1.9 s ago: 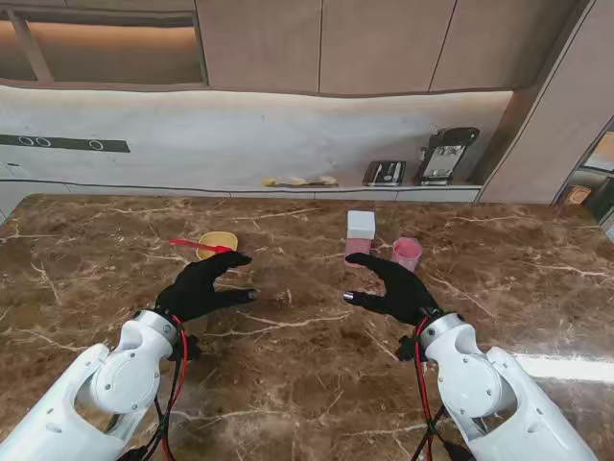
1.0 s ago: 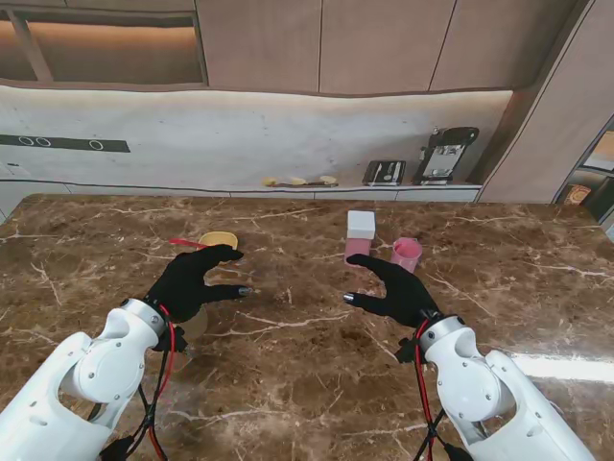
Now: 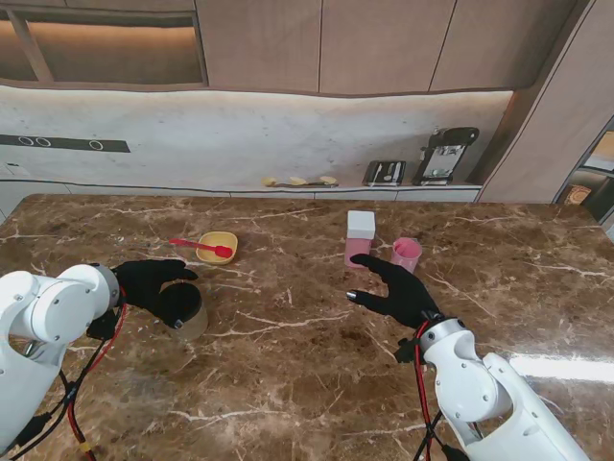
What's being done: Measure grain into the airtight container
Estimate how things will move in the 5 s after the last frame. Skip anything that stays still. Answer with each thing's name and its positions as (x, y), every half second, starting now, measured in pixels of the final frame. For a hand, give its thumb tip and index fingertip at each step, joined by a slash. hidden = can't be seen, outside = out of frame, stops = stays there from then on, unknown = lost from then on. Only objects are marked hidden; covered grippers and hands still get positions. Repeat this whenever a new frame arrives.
clear jar of grain: (184, 313) (184, 313) (185, 312) (222, 316) (266, 329) (300, 341) (304, 345) stops
round black lid: (178, 303) (178, 303) (180, 302) (217, 305) (261, 319) (297, 331) (304, 336) stops
left hand: (179, 325)/(197, 277) (177, 331)/(200, 287) (181, 328)/(201, 284) (220, 335)/(239, 287) (262, 350)/(284, 302) (296, 362)/(321, 315) (309, 365)/(332, 313) (300, 363)/(318, 300) (279, 370)/(293, 302) (278, 385)/(290, 316) (290, 382)/(299, 318)
right hand: (347, 295)/(351, 258) (348, 294)/(352, 257) (346, 293)/(350, 257) (345, 294)/(349, 257) (346, 293)/(351, 256) (347, 292)/(352, 255) (348, 292)/(353, 255) (341, 302)/(345, 261) (323, 330)/(324, 278) (308, 360)/(304, 298) (300, 370)/(294, 309)

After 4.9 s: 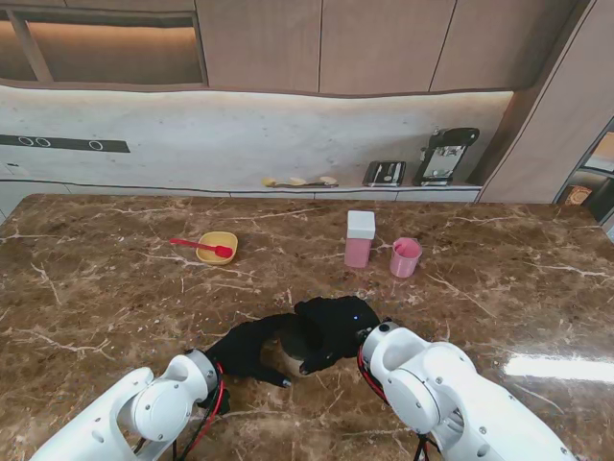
left hand: (289, 383)/(298, 318) (295, 379)/(300, 317) (301, 376)/(300, 313) stops
right hand: (301, 371)/(296, 308) (296, 368)/(289, 314) (295, 367)/(283, 314) (298, 369)/(287, 310) (302, 372)/(292, 306) (307, 367)/(289, 310) (310, 363)/(287, 313) (307, 364)/(284, 310) (306, 365)/(284, 309) (302, 370)/(282, 303) (305, 374)/(283, 303)

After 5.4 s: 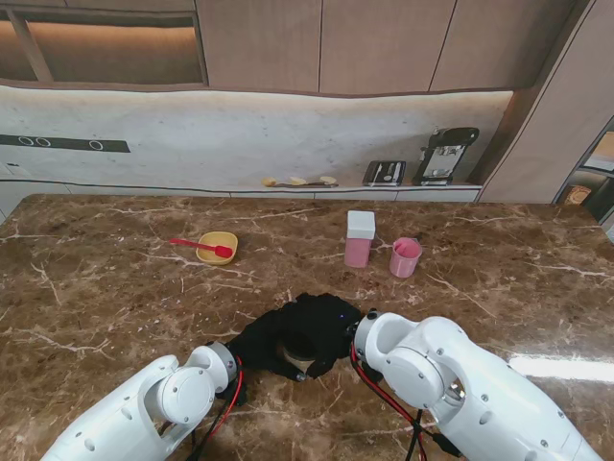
round black lid: (303, 337) (303, 336) (304, 336) (303, 332) (321, 321) (367, 318) (401, 339) (399, 343) stops
left hand: (303, 376)/(301, 313) (303, 376)/(301, 313) (303, 376)/(301, 313) (303, 376)/(301, 313) (303, 376)/(302, 314) (303, 376)/(302, 315) (302, 376)/(302, 315) (302, 376)/(302, 315) (301, 377)/(302, 315) (295, 377)/(298, 314) (282, 376)/(291, 313)
right hand: (309, 375)/(285, 306) (310, 366)/(287, 312) (308, 366)/(289, 310) (305, 365)/(286, 310) (320, 354)/(300, 302) (362, 348)/(349, 293) (393, 366)/(386, 313) (392, 368)/(383, 315) (389, 367)/(381, 311) (382, 362)/(379, 304) (374, 356)/(377, 299)

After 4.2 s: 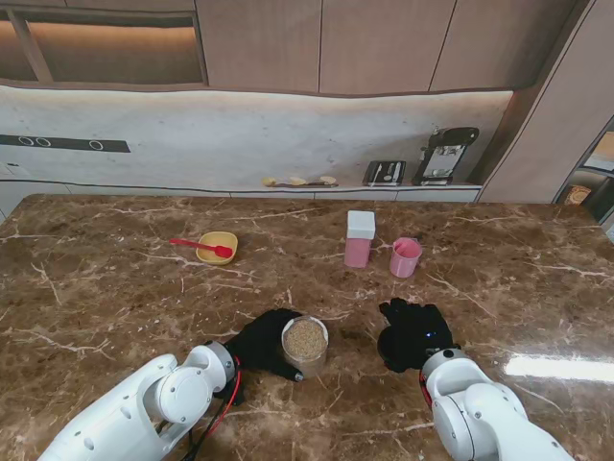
left hand: (301, 377)/(302, 315) (289, 376)/(295, 314) (277, 375)/(288, 313) (262, 365)/(276, 306) (233, 316)/(243, 274) (206, 277)/(212, 247) (191, 257)/(198, 240) (192, 248)/(201, 236) (199, 249)/(208, 238) (202, 252)/(209, 242) (203, 255)/(209, 245)
right hand: (387, 365)/(380, 306) (379, 359)/(378, 302) (371, 354)/(376, 297) (364, 347)/(374, 292) (362, 334)/(373, 282) (360, 324)/(372, 275) stops

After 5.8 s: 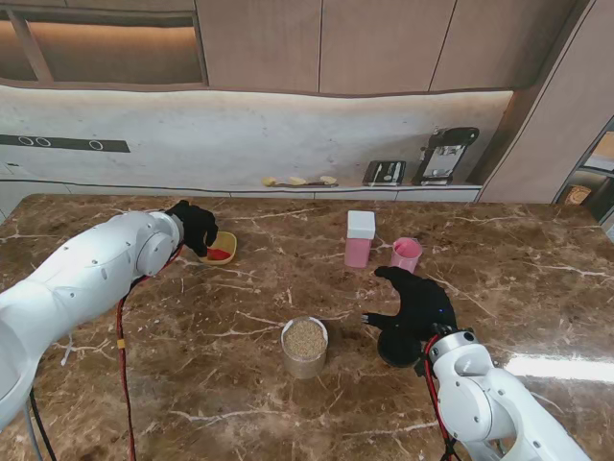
red measuring spoon: (201, 250) (201, 251) (200, 252) (199, 255) (199, 258) (199, 258) (200, 258) (201, 258) (202, 255) (205, 246) (223, 242)
left hand: (204, 255)/(209, 246) (204, 259)/(208, 249) (203, 260)/(206, 251) (203, 262)/(206, 253) (201, 264)/(204, 254) (201, 263)/(205, 254) (201, 263)/(205, 254) (202, 262)/(206, 253) (204, 259)/(208, 251) (208, 250)/(211, 241) (227, 245)/(229, 235)

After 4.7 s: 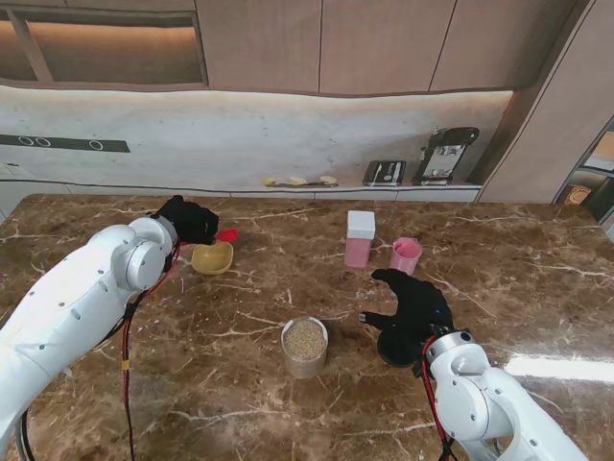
red measuring spoon: (209, 239) (235, 244) (251, 249) (264, 262) (270, 272) (272, 277) (272, 279) (272, 285) (274, 293) (277, 294) (277, 299)
left hand: (212, 243)/(215, 233) (240, 247)/(241, 237) (255, 252)/(254, 241) (269, 265)/(265, 255) (275, 276)/(272, 266) (279, 281)/(275, 272) (282, 283)/(276, 273) (283, 289)/(277, 279) (284, 297)/(279, 287) (288, 298)/(283, 288) (289, 303)/(283, 294)

